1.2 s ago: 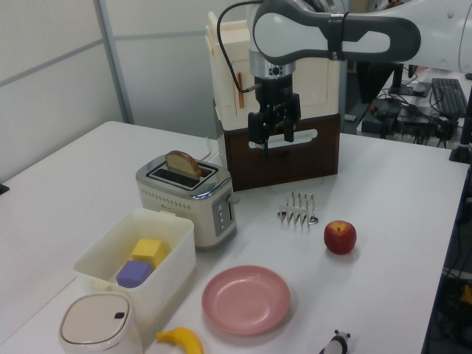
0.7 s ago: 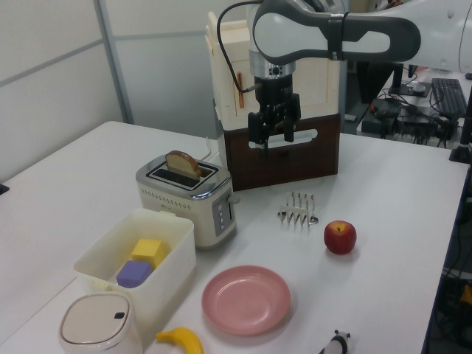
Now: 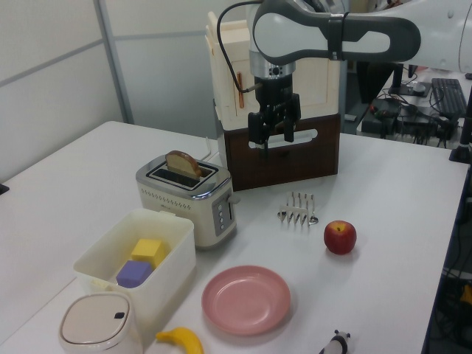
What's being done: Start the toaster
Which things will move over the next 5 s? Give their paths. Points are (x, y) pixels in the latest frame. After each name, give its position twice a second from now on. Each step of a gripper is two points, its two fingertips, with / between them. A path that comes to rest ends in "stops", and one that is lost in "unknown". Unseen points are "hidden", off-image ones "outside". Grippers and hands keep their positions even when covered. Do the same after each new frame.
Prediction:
gray toaster lever: (235, 199) (235, 199) (235, 199) (235, 199) (235, 199) (235, 200) (235, 208) (236, 216) (235, 207) (235, 199) (235, 199)
slice of bread: (184, 167) (184, 167) (184, 167) (184, 167) (184, 167) (184, 168) (185, 174) (187, 181) (185, 174) (184, 167) (184, 167)
gripper: (288, 142)/(265, 157) (288, 142)/(265, 157) (288, 144)/(265, 160) (283, 147)/(263, 160) (259, 169)/(259, 169) (241, 187)/(241, 187) (239, 203)/(239, 203) (239, 211)/(239, 211) (237, 197)/(237, 197) (244, 183)/(242, 184) (262, 165)/(242, 183)

